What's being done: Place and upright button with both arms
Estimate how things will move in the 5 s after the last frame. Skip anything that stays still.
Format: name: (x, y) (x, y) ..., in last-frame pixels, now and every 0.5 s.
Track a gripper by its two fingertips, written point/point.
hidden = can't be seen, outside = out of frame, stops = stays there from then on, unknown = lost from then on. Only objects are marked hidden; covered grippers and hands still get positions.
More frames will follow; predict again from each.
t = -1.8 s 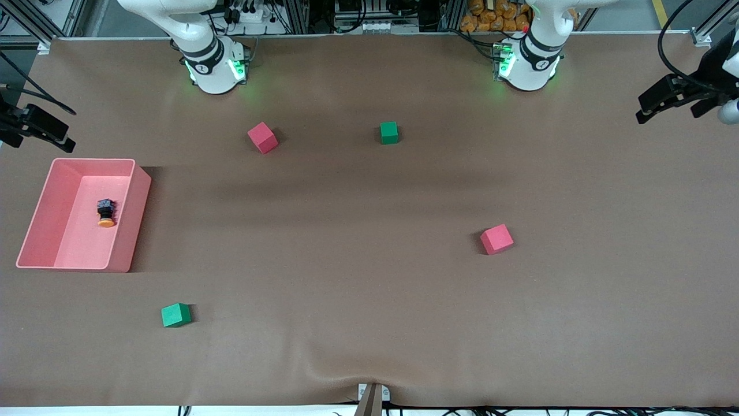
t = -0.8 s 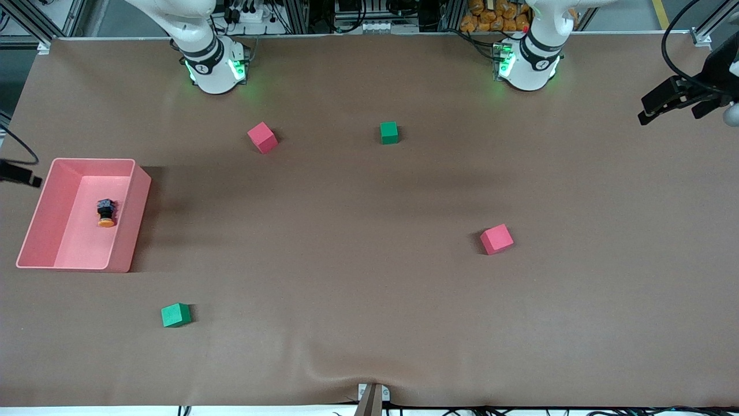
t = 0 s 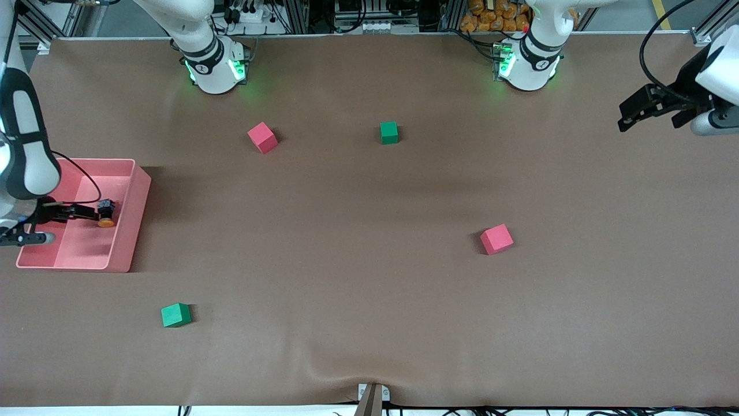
black push button with orange cap: (106, 213) (106, 213) (115, 213) (125, 214) (152, 215) (262, 218) (372, 221) (388, 219) (389, 220) (380, 218) (380, 218)
robot's left gripper: (621, 129)/(672, 124) (617, 147)/(666, 143) (607, 161)/(655, 157) (608, 161)/(656, 157) (608, 161)/(656, 157) (591, 174)/(636, 171) (553, 195)/(593, 194) (499, 204)/(536, 205) (457, 213)/(491, 215) (423, 221)/(456, 223) (386, 218)/(419, 220)
robot's right gripper: (65, 219)/(95, 217) (80, 226)/(108, 224) (90, 225)/(102, 223) (61, 220)/(75, 218) (143, 234)/(157, 232) (283, 239)/(298, 237) (357, 236)/(370, 234) (372, 230)/(387, 228) (361, 235)/(391, 232) (294, 267)/(327, 271) (194, 271)/(228, 279)

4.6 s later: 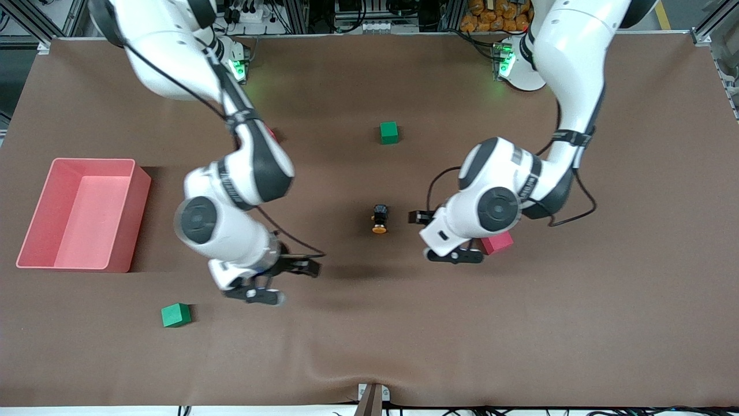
black push button with orange cap: (380, 218) (380, 218) hidden hidden hidden hidden hidden hidden hidden (357, 234) (354, 236)
robot's left gripper: (417, 221)/(450, 222) (385, 218)/(417, 220) (378, 214)/(408, 217) (373, 211)/(401, 215) (369, 210)/(395, 214) (368, 210)/(392, 213) (372, 212)/(388, 214) (369, 214)/(382, 215) (346, 218)/(360, 218) (349, 233)/(363, 229) (346, 240)/(360, 236)
robot's right gripper: (283, 269)/(316, 274) (180, 267)/(214, 275) (64, 217)/(99, 227) (35, 140)/(75, 149) (33, 147)/(76, 156) (28, 152)/(72, 161) (35, 153)/(82, 157) stops

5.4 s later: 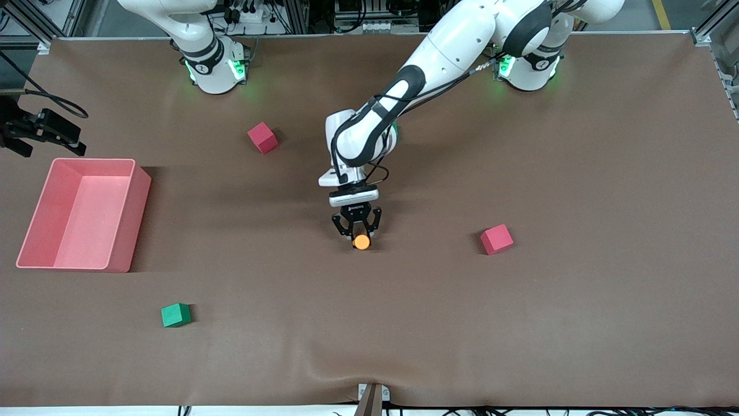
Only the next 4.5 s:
robot's left gripper: (356, 247)/(369, 245) (358, 247)/(371, 245) (356, 245)/(371, 243) (342, 233)/(371, 229) (322, 214)/(351, 206) (321, 182)/(353, 169) (398, 157)/(440, 140) (536, 154)/(580, 135) (612, 160)/(661, 148) (622, 142)/(670, 134)

